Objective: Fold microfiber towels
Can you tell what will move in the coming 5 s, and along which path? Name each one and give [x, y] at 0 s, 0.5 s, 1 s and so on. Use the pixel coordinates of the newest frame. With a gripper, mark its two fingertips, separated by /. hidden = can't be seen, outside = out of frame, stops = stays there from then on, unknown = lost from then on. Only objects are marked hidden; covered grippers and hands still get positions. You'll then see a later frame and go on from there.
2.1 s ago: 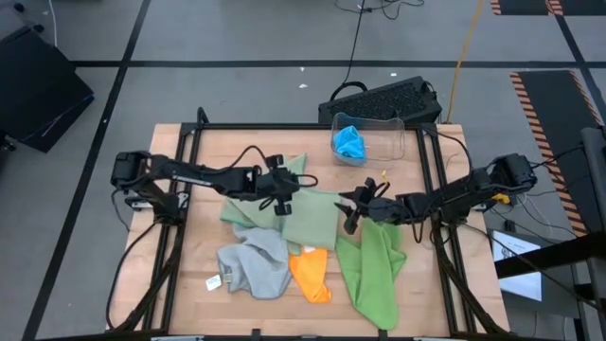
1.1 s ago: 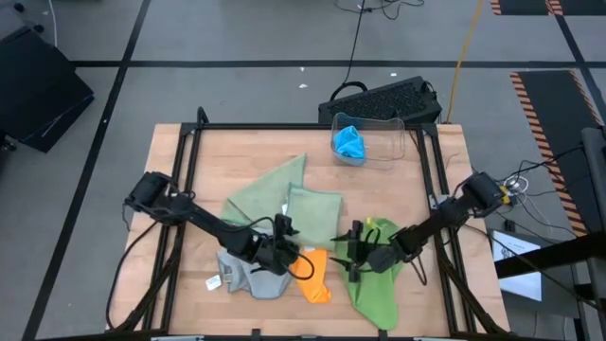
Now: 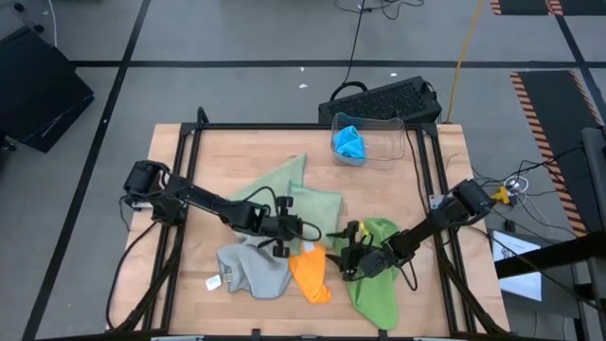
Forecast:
robot's left gripper: [299, 226]/[299, 227] [299, 224]/[298, 225] [298, 218]/[297, 228] [294, 230]/[293, 232] [296, 235]/[296, 236] [300, 212]/[300, 214] [299, 198]/[299, 203] [299, 191]/[299, 201] [297, 189]/[298, 200] [299, 187]/[299, 198] [304, 204]/[303, 218]
robot's right gripper: [325, 253]/[327, 235] [320, 240]/[323, 230] [320, 232]/[321, 231] [319, 237]/[319, 236] [324, 246]/[324, 245] [329, 224]/[329, 223] [330, 214]/[334, 207] [329, 207]/[333, 200] [326, 210]/[327, 205] [323, 207]/[323, 207] [322, 208]/[322, 208]

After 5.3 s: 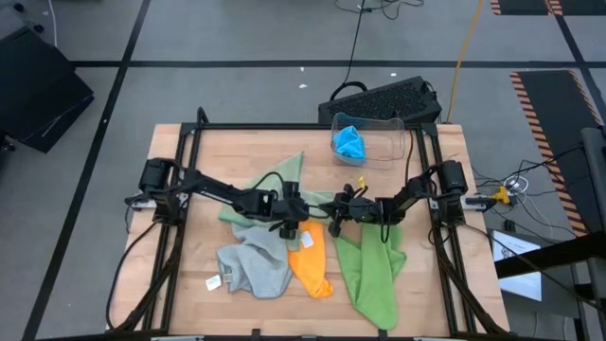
folded pale green towel: [311, 206] [312, 203] [312, 202] [312, 204] [307, 203] [299, 208] [293, 214] [291, 219] [300, 221] [343, 156] [360, 134]
robot's left gripper: [303, 200]/[302, 215] [301, 201]/[301, 205] [299, 194]/[299, 195] [302, 195]/[302, 196] [292, 193]/[292, 194] [291, 200]/[291, 201] [292, 211]/[292, 213] [286, 210]/[286, 213] [277, 197]/[278, 209] [272, 186]/[276, 199] [287, 178]/[291, 191]
robot's right gripper: [322, 208]/[322, 208] [321, 209]/[321, 209] [325, 204]/[328, 199] [326, 207]/[330, 196] [330, 223]/[334, 208] [296, 224]/[306, 202] [296, 216]/[299, 205] [296, 219]/[296, 217] [311, 215]/[311, 213] [356, 161]/[357, 159] [370, 139]/[371, 138]

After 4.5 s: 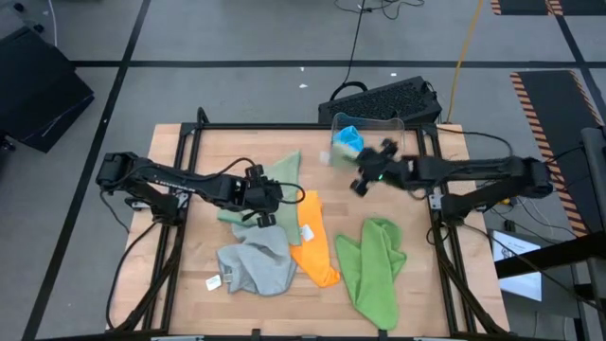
folded pale green towel: [343, 156] [360, 134] [338, 154] [332, 168] [332, 160] [322, 168] [314, 179] [309, 181] [307, 173] stops
robot's left gripper: [272, 186]/[276, 199] [287, 178]/[291, 191] [293, 166]/[296, 180] [303, 156]/[307, 173] [297, 161]/[301, 179] [313, 166]/[313, 189] [316, 162]/[315, 188] [319, 174]/[317, 187] [313, 176]/[313, 178] [306, 180]/[306, 182] [308, 185]/[308, 186]
robot's right gripper: [356, 161]/[357, 159] [370, 139]/[371, 138] [345, 155]/[346, 154] [338, 169]/[338, 168] [343, 160]/[344, 158] [331, 167]/[331, 165] [323, 174]/[323, 173] [314, 180]/[314, 178] [313, 181]/[315, 170] [320, 177]/[324, 161] [307, 183]/[308, 172]

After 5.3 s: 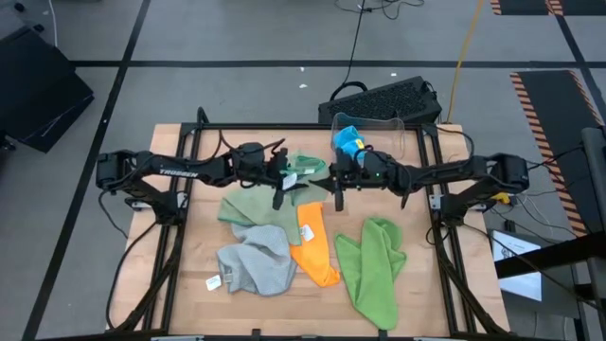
folded pale green towel: [306, 177] [337, 147] [368, 126] [375, 136] [375, 141] [377, 142] [379, 143] [380, 145] [382, 147] stops
robot's left gripper: [308, 182]/[308, 184] [304, 173]/[307, 190] [307, 194]/[306, 211] [310, 197]/[308, 213] [310, 197]/[308, 214] [310, 197]/[308, 214] [309, 200]/[307, 216] [309, 199]/[307, 216] [309, 204]/[307, 221] stops
robot's right gripper: [308, 178]/[309, 177] [343, 139]/[344, 138] [374, 129]/[374, 128] [379, 138]/[380, 138] [379, 141]/[380, 141] [379, 140]/[386, 137] [375, 135]/[384, 131] [376, 137]/[376, 137] [391, 142]/[391, 141] [389, 150]/[389, 149] [393, 137]/[393, 136]

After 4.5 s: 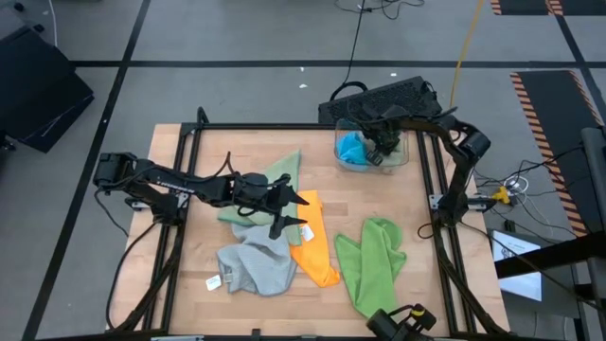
robot's left gripper: [309, 205]/[306, 222] [309, 205]/[306, 222] [309, 205]/[306, 222] [309, 206]/[306, 223] [308, 206]/[306, 223] [308, 206]/[306, 223] [309, 206]/[307, 223] [309, 203]/[307, 220] [308, 208]/[307, 225] [306, 212]/[304, 229] [292, 229]/[294, 246]
robot's right gripper: [389, 150]/[389, 149] [393, 137]/[393, 136] [394, 133]/[395, 133] [393, 140]/[393, 139] [394, 138]/[394, 137] [394, 156]/[394, 156] [392, 164]/[392, 164] [394, 151]/[394, 151] [392, 155]/[392, 155] [391, 154]/[392, 154] [356, 192]/[356, 192]

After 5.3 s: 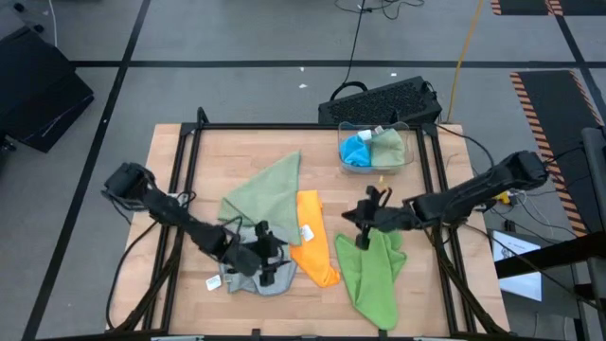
robot's left gripper: [288, 244]/[290, 261] [285, 246]/[287, 269] [274, 229]/[277, 248] [283, 227]/[284, 246] [296, 231]/[297, 247] [293, 232]/[293, 233] [289, 219]/[289, 219] [286, 233]/[286, 242] [297, 233]/[298, 247] [299, 234]/[299, 235] [293, 227]/[293, 228]
robot's right gripper: [342, 216]/[342, 215] [333, 229]/[333, 226] [334, 231]/[336, 226] [334, 234]/[335, 227] [333, 234]/[334, 227] [332, 233]/[334, 226] [326, 240]/[328, 233] [323, 241]/[324, 233] [322, 241]/[323, 234] [321, 241]/[323, 234] [314, 233]/[316, 225]

